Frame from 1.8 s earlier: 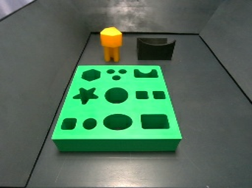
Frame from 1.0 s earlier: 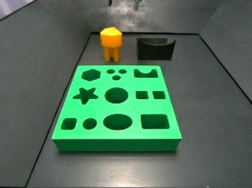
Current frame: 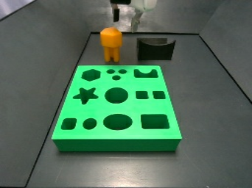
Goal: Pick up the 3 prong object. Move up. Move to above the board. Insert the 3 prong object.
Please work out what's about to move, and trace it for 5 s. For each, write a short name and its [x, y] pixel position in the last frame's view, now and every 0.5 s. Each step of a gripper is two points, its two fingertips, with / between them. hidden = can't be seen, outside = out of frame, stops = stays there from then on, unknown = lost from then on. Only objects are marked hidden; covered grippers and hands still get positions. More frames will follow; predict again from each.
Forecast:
orange three-prong peg: [111, 44] [111, 44] [111, 44] [111, 44] [111, 44] [111, 44] [111, 44] [112, 43] [111, 40] [112, 26] [115, 9]
gripper: [134, 31]/[118, 23] [128, 38]/[113, 29] [126, 30]/[111, 22] [122, 36]/[107, 27] [125, 38]/[110, 29] [124, 47]/[110, 37] [120, 45]/[113, 41] [120, 44]/[114, 40] [120, 40]/[113, 36] [121, 26]/[114, 23] [126, 8]/[117, 5]

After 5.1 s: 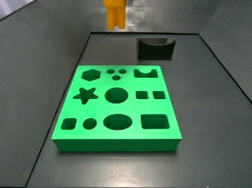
orange three-prong peg: [115, 6] [119, 1] hidden hidden hidden hidden hidden [123, 2] [123, 7] [123, 12] [124, 21]
gripper: [126, 3]/[118, 1] outside outside outside outside outside outside outside outside outside [134, 19]/[117, 20]

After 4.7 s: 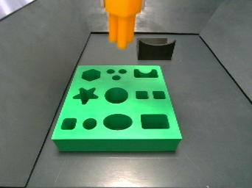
orange three-prong peg: [123, 14] [124, 25] [126, 36] [128, 46] [123, 49] [119, 53] [116, 53] [116, 53] [119, 56] [119, 63] [125, 69]
green shape-sorting board: [117, 105] [117, 105] [117, 105] [117, 105] [117, 105] [117, 105] [117, 105] [117, 105] [118, 105] [119, 105] [123, 104]
gripper: [134, 9]/[115, 9] [136, 23]/[119, 24] [139, 30]/[122, 30] [136, 42]/[121, 43] [130, 43]/[115, 43] [129, 50]/[114, 50] [122, 49]/[108, 49] [126, 50]/[111, 49] [127, 51]/[113, 51] [128, 61]/[114, 60] [133, 66]/[119, 66]

